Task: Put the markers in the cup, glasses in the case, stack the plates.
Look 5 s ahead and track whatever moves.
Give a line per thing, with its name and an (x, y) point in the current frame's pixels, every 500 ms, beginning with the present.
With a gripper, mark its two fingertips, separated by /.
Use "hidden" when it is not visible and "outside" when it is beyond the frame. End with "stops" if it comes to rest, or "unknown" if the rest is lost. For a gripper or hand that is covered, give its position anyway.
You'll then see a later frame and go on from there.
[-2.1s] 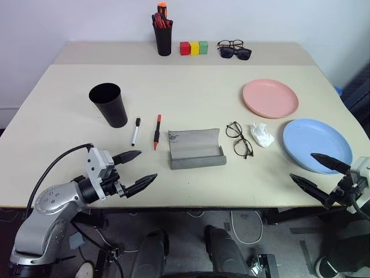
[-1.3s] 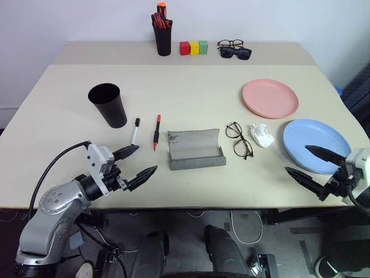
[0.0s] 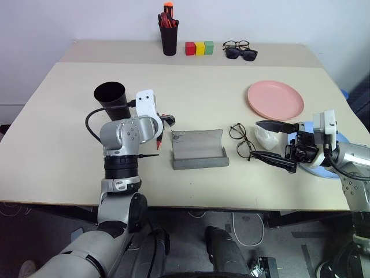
red and black marker: (160, 131) (161, 131) (132, 92) (99, 42) (101, 66) hidden (117, 97) (118, 97) (120, 96) (119, 96) (115, 96)
grey glasses case: (199, 150) (201, 150) (203, 149) stops
left gripper: (145, 119)/(170, 119) (155, 125)/(159, 125) (129, 83)/(133, 83) (95, 32)/(101, 32) (95, 55)/(103, 55) (110, 75)/(137, 76) (120, 102)/(148, 103) (126, 118)/(143, 118) (137, 123)/(143, 123) (149, 98)/(154, 98) (136, 57)/(142, 57)
right gripper: (255, 123)/(249, 152) (257, 124)/(250, 152) (248, 118)/(240, 145) (237, 107)/(229, 135) (235, 105)/(227, 133) (241, 107)/(232, 133) (245, 110)/(235, 135) (249, 113)/(238, 137) (253, 113)/(240, 138) (255, 109)/(242, 135) (246, 104)/(235, 132)

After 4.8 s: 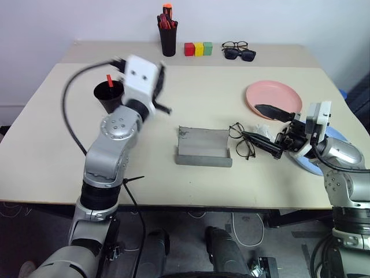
white marker with black cap: hidden (97, 54) (99, 60) (94, 117) (87, 133) (84, 134) (84, 134) (85, 133) hidden hidden (68, 40)
left gripper: (158, 63)/(164, 63) (103, 48)/(109, 49) (94, 52)/(101, 52) (95, 65)/(120, 66) (60, 89)/(92, 87) (53, 120)/(83, 119) (68, 134)/(90, 134) (78, 130)/(88, 130) (62, 123)/(67, 122) (9, 52)/(14, 50) (67, 46)/(73, 45)
right gripper: (254, 106)/(242, 133) (233, 101)/(224, 130) (229, 100)/(221, 130) (236, 103)/(227, 131) (238, 105)/(228, 132) (237, 106)/(227, 133) (237, 107)/(226, 134) (237, 108)/(226, 134) (238, 107)/(227, 132) (239, 104)/(228, 129) (243, 106)/(231, 131)

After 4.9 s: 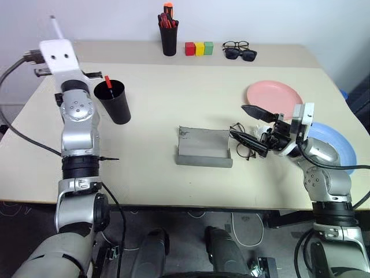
white marker with black cap: (61, 37) (97, 50) hidden hidden hidden hidden hidden hidden hidden hidden hidden
grey glasses case: (205, 147) (205, 147) (205, 147) (205, 147) (204, 147) (204, 147) (205, 147) (205, 147) (206, 151) (205, 159) (205, 159)
left gripper: (60, 44)/(66, 43) (94, 56)/(101, 55) (90, 60)/(110, 59) (85, 64)/(120, 63) (132, 76)/(160, 83) (174, 114)/(188, 133) (186, 138)/(189, 161) (194, 149)/(195, 164) (197, 161)/(200, 169) (199, 170)/(200, 177) (190, 153)/(193, 173)
right gripper: (241, 106)/(230, 131) (249, 107)/(235, 131) (249, 107)/(236, 132) (250, 107)/(236, 132) (258, 119)/(245, 144) (284, 147)/(267, 169) (307, 164)/(285, 186) (313, 168)/(289, 189) (312, 167)/(287, 188) (309, 167)/(285, 189) (287, 151)/(269, 170)

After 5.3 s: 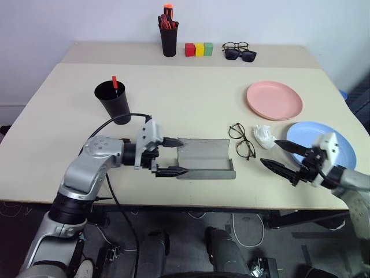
round thin-framed eyeglasses: (242, 141) (242, 141) (241, 141) (238, 142) (235, 145) (233, 147) (232, 150) (230, 150) (229, 143) (235, 122) (215, 128)
left gripper: (185, 144)/(189, 170) (173, 151)/(178, 178) (169, 155)/(175, 182) (168, 155)/(175, 182) (167, 156)/(175, 181) (167, 156)/(176, 181) (168, 155)/(177, 182) (168, 155)/(177, 181) (168, 155)/(178, 181) (169, 153)/(178, 179) (165, 152)/(174, 176)
right gripper: (274, 141)/(260, 159) (253, 137)/(243, 152) (244, 136)/(236, 150) (243, 138)/(237, 149) (241, 141)/(239, 147) (241, 144)/(241, 148) (240, 148)/(239, 156) (239, 148)/(237, 157) (237, 145)/(236, 148) (242, 129)/(241, 131) (225, 136)/(224, 139)

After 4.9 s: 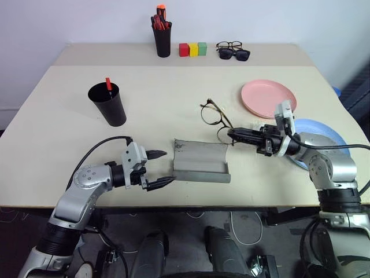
grey glasses case: (201, 162) (201, 162) (203, 163) (205, 163) (205, 165) (205, 171) (205, 171) (205, 171) (205, 171) (201, 171) (200, 171)
round thin-framed eyeglasses: (219, 122) (203, 151) (202, 164) (204, 164) (204, 165) hidden hidden hidden hidden hidden hidden
blue plate: (316, 146) (316, 146) (319, 148) (321, 149) (321, 149) (322, 150) (322, 150) (321, 146) (320, 144) (320, 92) (275, 94)
left gripper: (167, 153)/(176, 177) (156, 148)/(167, 171) (156, 139)/(168, 161) (173, 108)/(175, 111) (194, 141)/(195, 144) (190, 177)/(189, 181) (206, 144)/(207, 167) (210, 133)/(212, 161) (210, 132)/(213, 160) (209, 129)/(214, 156) (193, 128)/(203, 154)
right gripper: (228, 131)/(227, 134) (213, 158)/(212, 161) (219, 151)/(218, 175) (271, 175)/(260, 201) (287, 181)/(271, 206) (290, 166)/(270, 187) (295, 151)/(273, 165) (296, 148)/(280, 157) (296, 149)/(290, 152) (295, 103)/(291, 105) (262, 96)/(259, 103)

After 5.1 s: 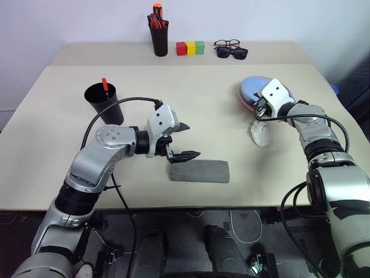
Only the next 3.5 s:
crumpled white tissue: (261, 134) (261, 134) (260, 133) (263, 129) (268, 107) (268, 89) (258, 102) (258, 103)
left gripper: (190, 128)/(201, 153) (190, 127)/(201, 151) (191, 126)/(201, 151) (187, 125)/(198, 149) (185, 121)/(197, 145) (171, 118)/(188, 138) (157, 125)/(177, 143) (143, 136)/(164, 152)
right gripper: (256, 94)/(253, 103) (273, 87)/(254, 103) (265, 126)/(250, 137) (263, 130)/(252, 132) (267, 108)/(258, 110) (275, 79)/(263, 85) (294, 94)/(275, 107) (312, 149)/(295, 164)

